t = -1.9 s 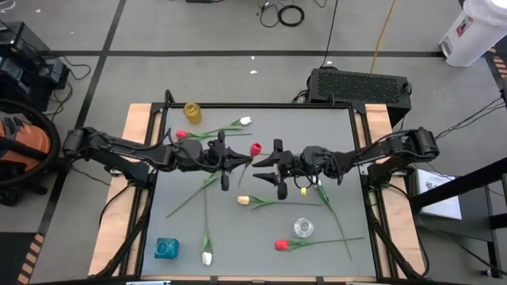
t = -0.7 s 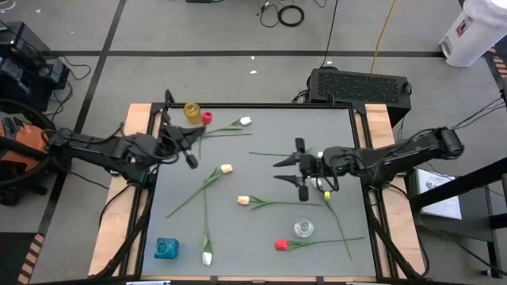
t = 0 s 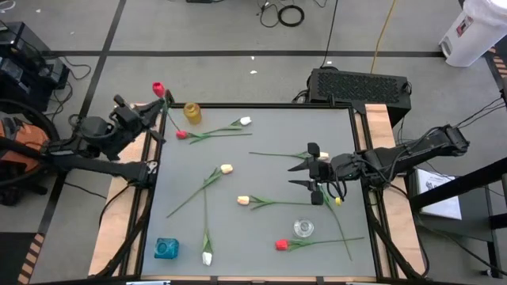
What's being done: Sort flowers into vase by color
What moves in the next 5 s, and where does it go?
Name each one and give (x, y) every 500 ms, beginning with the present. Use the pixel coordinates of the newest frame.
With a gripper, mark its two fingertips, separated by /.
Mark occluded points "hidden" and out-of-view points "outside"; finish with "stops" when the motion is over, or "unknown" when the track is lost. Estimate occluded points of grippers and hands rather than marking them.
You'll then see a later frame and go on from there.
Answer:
red tulip: (166, 105) (160, 90) (175, 78) (177, 74) (175, 72) (179, 73) (184, 75) (187, 78) (188, 81) stops
robot's left gripper: (165, 100)/(165, 100) (156, 84)/(156, 84) (176, 74)/(176, 74) (176, 65)/(176, 65) (173, 66)/(173, 66) (178, 68)/(178, 68) (182, 70)/(182, 70) (187, 73)/(187, 73) (187, 78)/(188, 79) stops

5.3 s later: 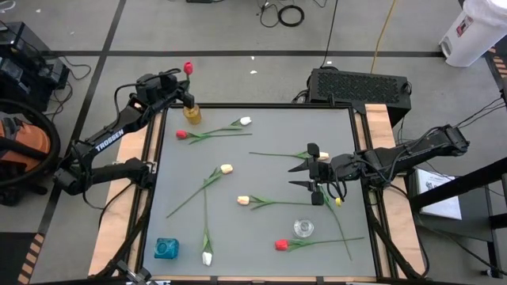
robot's left gripper: (188, 82)/(189, 83) (190, 83)/(191, 84) (188, 82)/(193, 85) (185, 87)/(190, 90) (182, 95)/(186, 99) (187, 111)/(191, 115) (184, 118)/(188, 122) (180, 124)/(184, 127) (182, 127)/(185, 128) (183, 128)/(187, 128) (187, 131)/(191, 130)

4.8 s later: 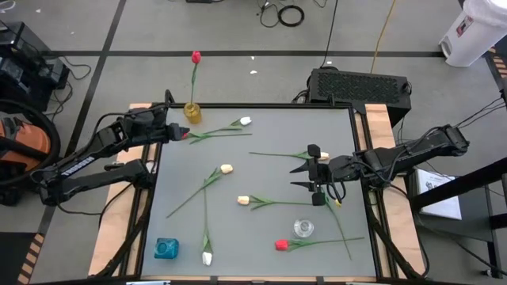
robot's left gripper: (186, 130)/(189, 130) (186, 134)/(191, 132) (186, 142)/(191, 139) (196, 133)/(201, 130) (195, 129)/(201, 128) (193, 136)/(197, 140) (188, 131)/(191, 136) (185, 135)/(189, 140) (184, 136)/(188, 140) (193, 131)/(195, 137) (194, 132)/(195, 138)

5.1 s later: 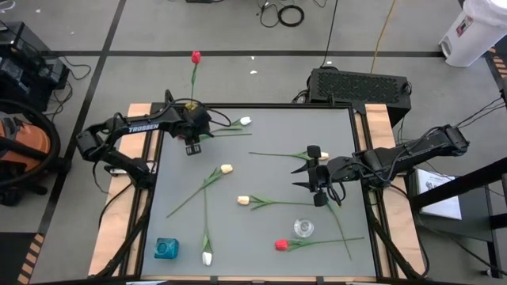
robot's left gripper: (193, 132)/(194, 138) (190, 133)/(190, 139) (196, 131)/(195, 137) (210, 132)/(209, 138) (209, 136)/(208, 142) (212, 132)/(211, 138) (210, 134)/(210, 140) (209, 134)/(210, 139) (210, 132)/(211, 138) (211, 132)/(212, 138) (211, 136)/(212, 142)

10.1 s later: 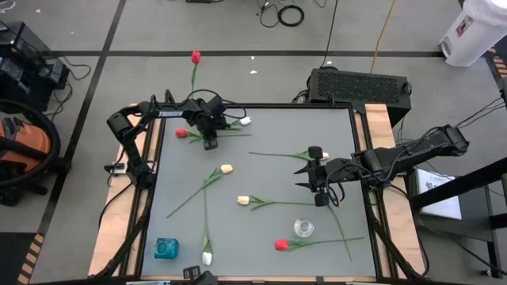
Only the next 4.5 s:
red tulip: (208, 135) (208, 138) (209, 141) (208, 144) (211, 138) (212, 133) (210, 137) (219, 139) (230, 126) (231, 113)
robot's left gripper: (212, 136)/(212, 139) (213, 139)/(213, 139) (212, 141)/(212, 141) (213, 144)/(213, 144) (214, 139)/(214, 139) (220, 128)/(220, 128) (210, 138)/(210, 138) (221, 140)/(221, 140) (234, 127)/(234, 127) (228, 108)/(228, 108)
robot's right gripper: (296, 183)/(295, 174) (296, 183)/(295, 174) (296, 183)/(295, 174) (296, 183)/(295, 174) (296, 183)/(295, 174) (296, 183)/(295, 174) (290, 169)/(291, 160) (284, 155)/(286, 146) (271, 155)/(273, 146) (277, 149)/(279, 140)

